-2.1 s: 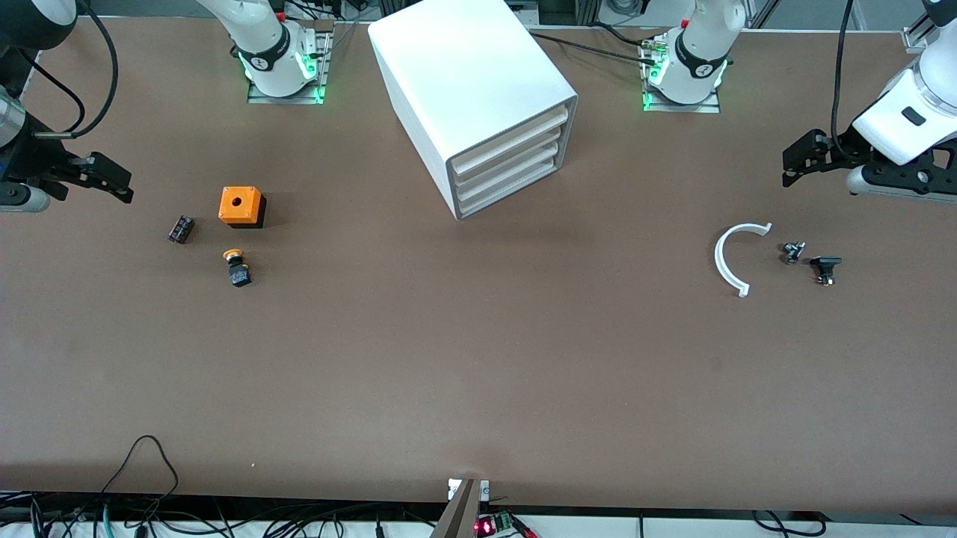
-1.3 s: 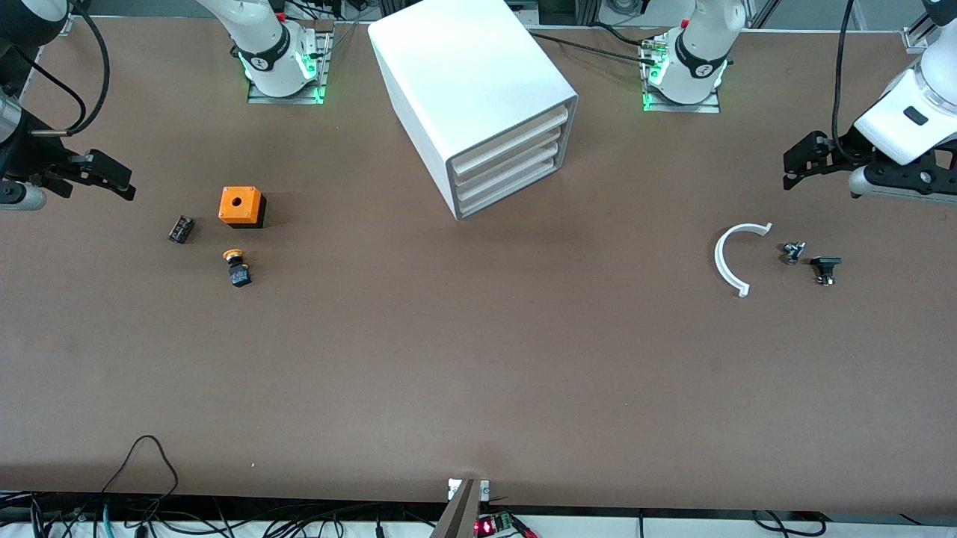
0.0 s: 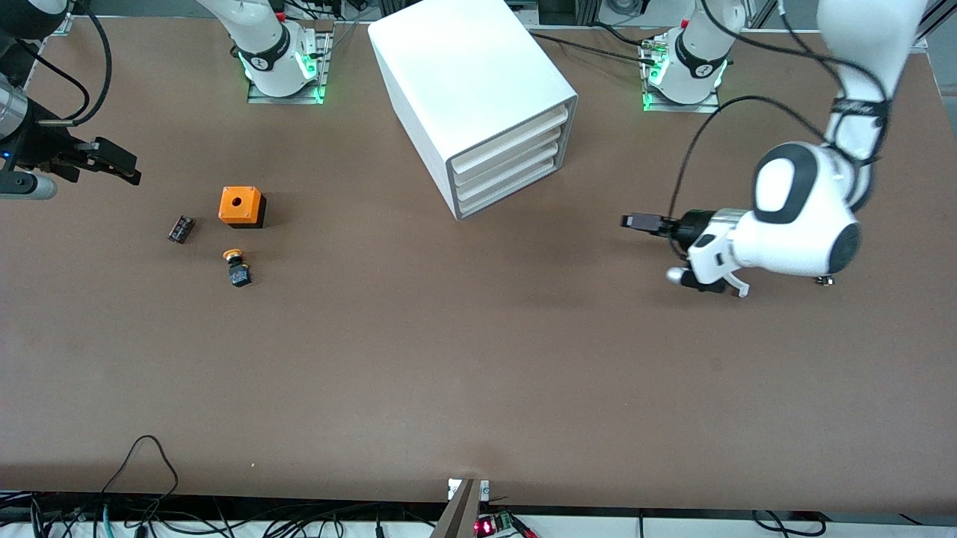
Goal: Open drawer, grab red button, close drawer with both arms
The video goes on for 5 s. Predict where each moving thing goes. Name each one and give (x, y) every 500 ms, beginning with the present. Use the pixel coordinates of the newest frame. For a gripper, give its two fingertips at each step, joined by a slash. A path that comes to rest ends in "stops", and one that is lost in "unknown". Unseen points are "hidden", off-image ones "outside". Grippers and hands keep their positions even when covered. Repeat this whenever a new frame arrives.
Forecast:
white drawer: (478, 109) (478, 109) (478, 109) (482, 115) (508, 155) (537, 197) stops
robot's left gripper: (624, 221)/(654, 229) (548, 173)/(569, 184) (518, 146)/(538, 156) (518, 149)/(526, 153) (568, 222)/(572, 224) (591, 252)/(606, 257) (691, 264)/(721, 276) (782, 208)/(836, 214) (787, 199)/(844, 195) (801, 200)/(858, 194) (802, 200)/(858, 194)
robot's right gripper: (78, 177)/(135, 180) (74, 178)/(131, 181) (74, 179)/(131, 182) (80, 184)/(137, 187) (147, 214)/(200, 211) (254, 234)/(306, 218) (363, 240)/(404, 207) (486, 241)/(511, 199) (525, 241)/(536, 198) (523, 235)/(529, 193) (534, 254)/(537, 214)

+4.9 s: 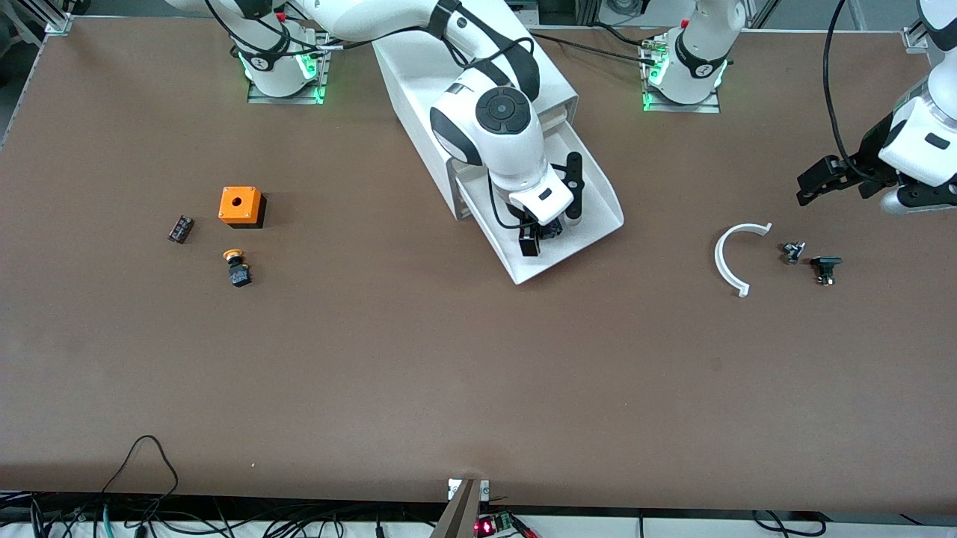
white drawer: (537, 197) (537, 197) (537, 197) (537, 197) (537, 197) (537, 197) (533, 193) (529, 189) (505, 151) (481, 113) (478, 109)
red push button: (540, 230) (540, 230) (541, 229) (543, 227) (544, 216) (468, 247) (397, 262) (333, 270) (302, 278) stops
robot's left gripper: (802, 200)/(858, 194) (802, 200)/(858, 194) (798, 200)/(855, 194) (785, 199)/(843, 194) (785, 199)/(843, 195) (752, 250)/(804, 247) (629, 279)/(666, 268) (593, 266)/(627, 252) (543, 204)/(582, 199) (524, 170)/(564, 169) (566, 216)/(606, 207)
robot's right gripper: (534, 252)/(536, 212) (536, 252)/(537, 212) (536, 246)/(534, 218) (540, 237)/(538, 220) (542, 229)/(541, 211) (457, 257)/(468, 238) (366, 272)/(385, 262) (304, 281)/(323, 275) (294, 288)/(312, 283) (282, 280)/(303, 276) (269, 271)/(312, 267)

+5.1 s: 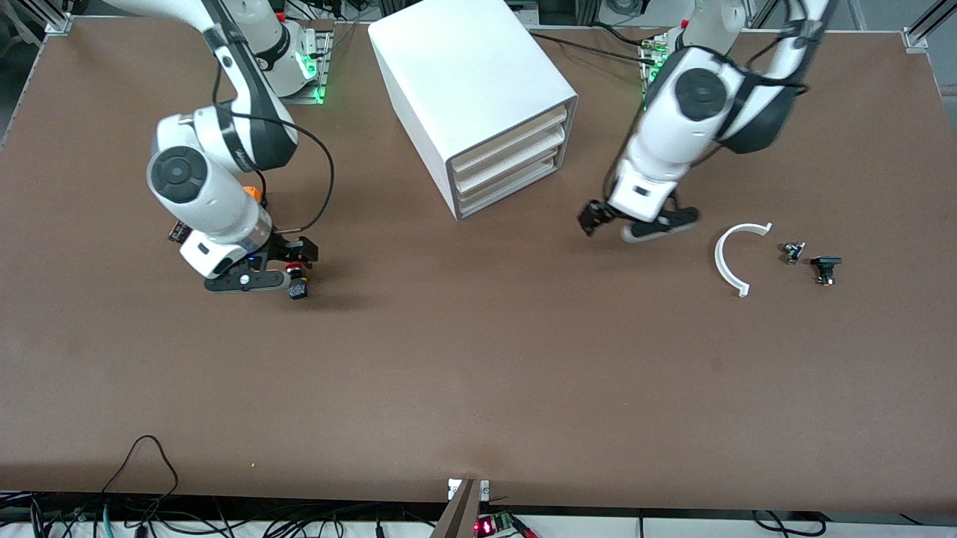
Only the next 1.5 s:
robot's left gripper: (578, 225)/(619, 215) (704, 216)/(755, 209) (780, 168)/(840, 164) (777, 172)/(837, 170)
robot's right gripper: (265, 270)/(309, 267) (215, 259)/(268, 259) (117, 241)/(174, 250) (39, 219)/(97, 232)

